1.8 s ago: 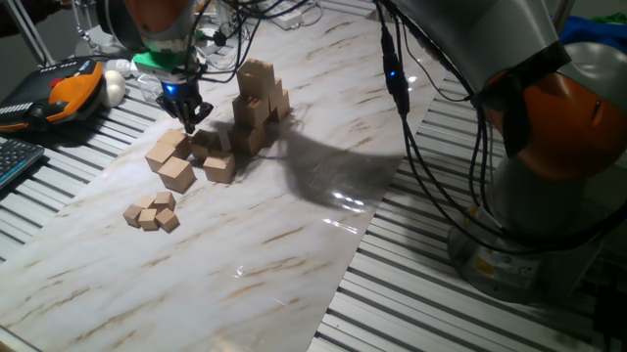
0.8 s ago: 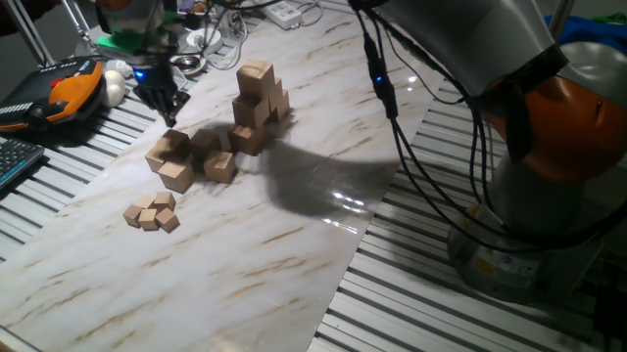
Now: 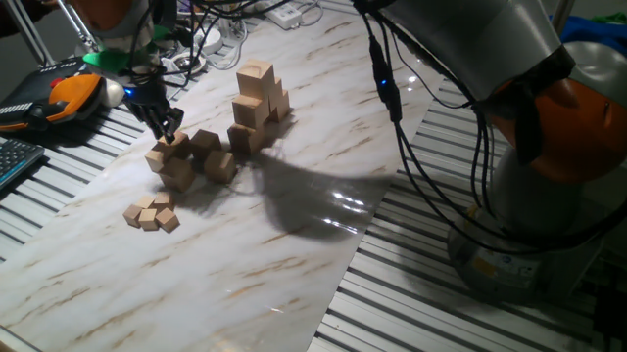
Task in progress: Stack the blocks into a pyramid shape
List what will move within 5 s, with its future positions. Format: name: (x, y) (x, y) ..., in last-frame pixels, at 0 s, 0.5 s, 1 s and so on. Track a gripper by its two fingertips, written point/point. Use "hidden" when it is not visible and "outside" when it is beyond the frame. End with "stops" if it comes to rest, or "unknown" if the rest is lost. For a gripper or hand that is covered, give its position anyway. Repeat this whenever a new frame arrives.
gripper: (160, 135)/(168, 138) (154, 130)/(175, 138) (151, 127)/(183, 137) (150, 128)/(183, 137) (150, 129)/(184, 138) (152, 131)/(183, 141) (149, 130)/(179, 143) (149, 133)/(179, 146) (150, 136)/(180, 148) stops

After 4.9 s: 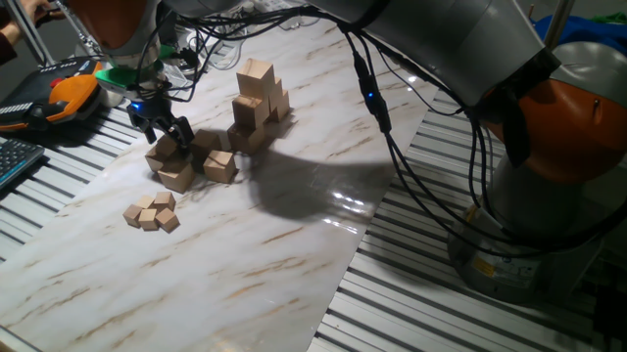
gripper: (152, 140)/(182, 151) (157, 143)/(180, 152) (158, 144)/(182, 153) (157, 143)/(181, 153) (157, 144)/(180, 153) (157, 145)/(180, 154) (157, 147)/(180, 156) (158, 147)/(180, 157) stops

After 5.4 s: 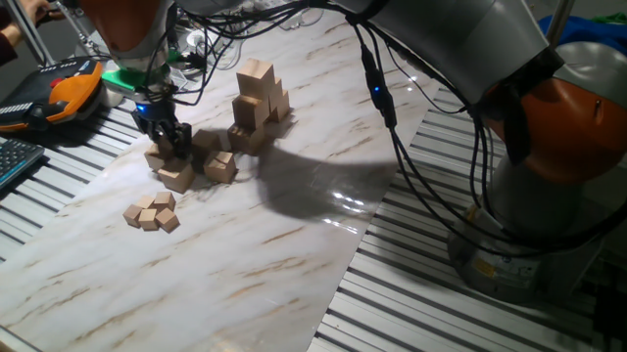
wooden cube: (160, 155) (155, 149) (152, 140) (155, 136) (161, 138) (166, 140) (170, 143) (173, 146) stops
wooden cube: (173, 143) (169, 136) (165, 127) (169, 123) (174, 125) (180, 128) (184, 130) (187, 133) stops
gripper: (161, 148)/(177, 155) (155, 140)/(173, 147) (151, 130)/(169, 137) (155, 124)/(173, 131) (163, 128)/(181, 135) (168, 131)/(186, 137) (172, 134)/(190, 141) (174, 136)/(192, 143) stops

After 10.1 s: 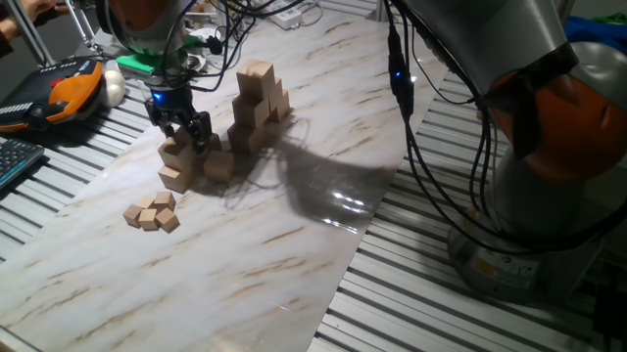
gripper: (173, 140)/(198, 149) (172, 139)/(197, 148) (165, 131)/(198, 141) (163, 126)/(196, 136) (162, 123)/(190, 131) (169, 127)/(185, 131) (177, 123)/(179, 124) (179, 122)/(179, 122) (179, 122)/(179, 122) (178, 123)/(178, 123) (169, 128)/(169, 128)

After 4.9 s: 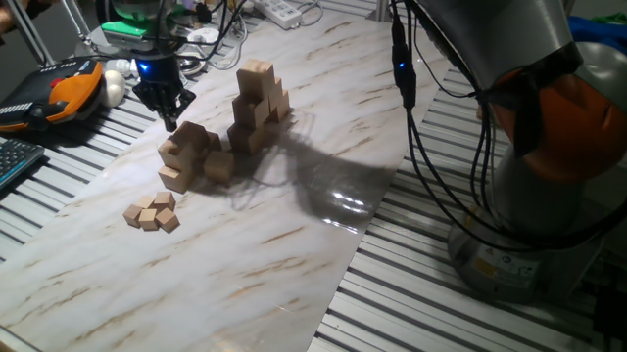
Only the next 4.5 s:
gripper: (171, 127)/(171, 127) (164, 137)/(164, 137) (157, 146)/(157, 146) (155, 155)/(155, 155) (156, 158)/(156, 158) (158, 158)/(158, 158) (159, 157)/(159, 157) (159, 156)/(159, 156) (159, 158)/(159, 158) (160, 163)/(160, 163)

